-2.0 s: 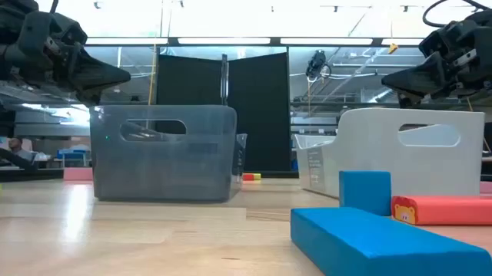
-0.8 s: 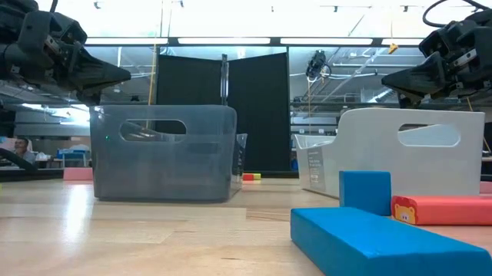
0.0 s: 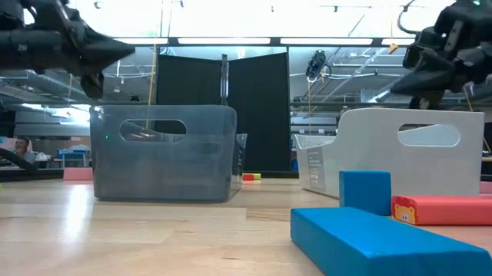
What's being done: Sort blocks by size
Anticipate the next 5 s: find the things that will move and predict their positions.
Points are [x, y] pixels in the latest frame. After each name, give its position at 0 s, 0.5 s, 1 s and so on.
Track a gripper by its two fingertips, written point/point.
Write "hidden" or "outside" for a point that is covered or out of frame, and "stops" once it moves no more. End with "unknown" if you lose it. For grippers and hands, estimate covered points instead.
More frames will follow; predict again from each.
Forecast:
long pink block: [483, 188] [483, 188] [483, 188] [483, 188] [483, 188] [455, 164] [413, 129] hidden hidden hidden hidden
robot's left gripper: [136, 53]/[135, 51] [147, 77]/[148, 74] [150, 77]/[152, 73] stops
robot's right gripper: [393, 94]/[393, 95] [444, 154]/[444, 155] [435, 161]/[441, 161] [431, 175]/[453, 174] [435, 191]/[449, 190] [421, 172]/[429, 171] [359, 21]/[357, 31] outside outside outside [323, 69]/[319, 76]

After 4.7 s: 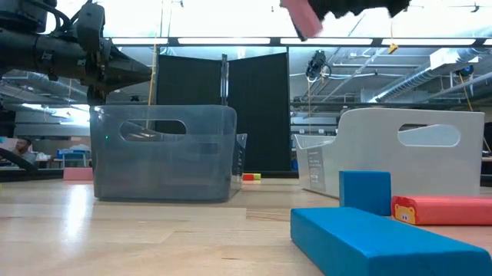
robot's left gripper: [151, 76]/[152, 71] [151, 77]/[152, 72] [154, 88]/[159, 85] [137, 121]/[152, 122] [144, 146]/[165, 146] [150, 166]/[172, 167] [155, 175]/[174, 177] [158, 176]/[168, 177] [173, 159]/[182, 160] [235, 3]/outside outside
robot's right gripper: outside/[288, 9] [332, 93]/[327, 102] [322, 83]/[318, 95] [343, 51]/[340, 66] [351, 51]/[349, 67] [347, 45]/[345, 62] [346, 44]/[345, 61] [346, 44]/[344, 60] [343, 40]/[343, 56] stops

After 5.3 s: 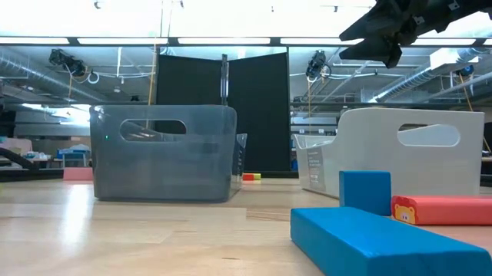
red cube: hidden hidden [187, 72] [168, 177] [173, 179] stops
robot's left gripper: outside outside [191, 79]/[190, 72] [177, 146]/[171, 143] [213, 33]/[219, 13] outside outside outside stops
robot's right gripper: [341, 40]/[341, 56] [339, 39]/[339, 55] [340, 38]/[339, 55] [338, 38]/[338, 55] [338, 95]/[350, 102] [343, 148]/[356, 148] [338, 167]/[357, 165] [340, 180]/[357, 178] [344, 182]/[352, 181] [324, 145]/[331, 147] outside

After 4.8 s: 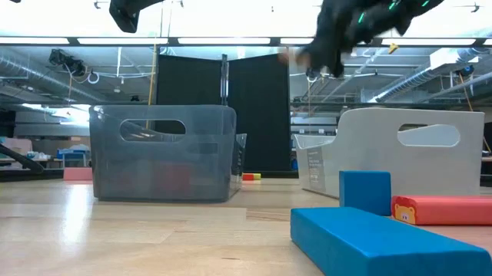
long wooden block: [298, 58] hidden hidden [348, 67] hidden hidden hidden hidden hidden hidden hidden
robot's left gripper: outside outside outside outside [178, 64]/[187, 51] [202, 110]/[208, 105] [215, 143]/[213, 145] [222, 165]/[217, 169] [223, 180]/[219, 183] [223, 181]/[221, 184] [231, 159]/[230, 161]
robot's right gripper: [298, 47]/[298, 55] outside outside [373, 91]/[366, 105] [337, 24]/[329, 46] [346, 31]/[338, 51] [344, 29]/[336, 49] [344, 26]/[335, 46] [344, 25]/[334, 45] stops

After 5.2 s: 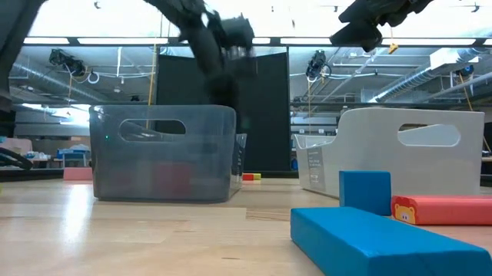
small green block: hidden hidden hidden [195, 83] [195, 185] stops
robot's left gripper: [242, 120]/[241, 120] outside outside [185, 93]/[180, 90] [192, 108]/[186, 104] [141, 117]/[151, 114] [174, 97]/[183, 80] [177, 84]/[185, 62] [178, 80]/[185, 58] stops
robot's right gripper: [341, 20]/[332, 40] [337, 13]/[328, 34] [335, 8]/[327, 30] [334, 7]/[326, 29] [335, 7]/[326, 29] [332, 27]/[329, 45] [360, 122]/[375, 123] [397, 154]/[415, 149] [405, 165]/[427, 163] [400, 166]/[421, 164] [400, 171]/[420, 170]

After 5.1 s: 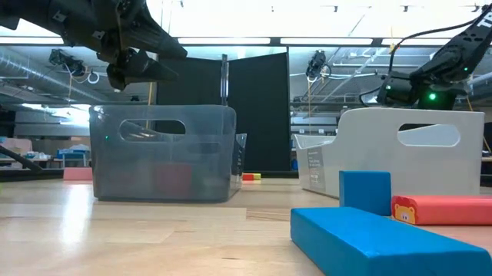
small yellow block: hidden hidden hidden [344, 110] [344, 27] [293, 26] [230, 66] [216, 176] stops
robot's left gripper: [180, 77]/[186, 55] [180, 76]/[186, 54] [181, 74]/[187, 51] [182, 73]/[187, 50] [182, 72]/[188, 50] [187, 59]/[193, 33] [188, 51]/[195, 23] [182, 66]/[195, 44] [158, 114]/[177, 111] [145, 131]/[161, 131] [142, 147]/[158, 149]
robot's right gripper: [401, 174]/[422, 173] [403, 173]/[417, 172] [392, 173]/[402, 174] [339, 100]/[342, 108] outside/[346, 8] [298, 23]/[294, 39] [222, 37]/[222, 53] [219, 46]/[219, 64] [272, 45]/[272, 61] [300, 32]/[297, 52] [303, 28]/[298, 49]

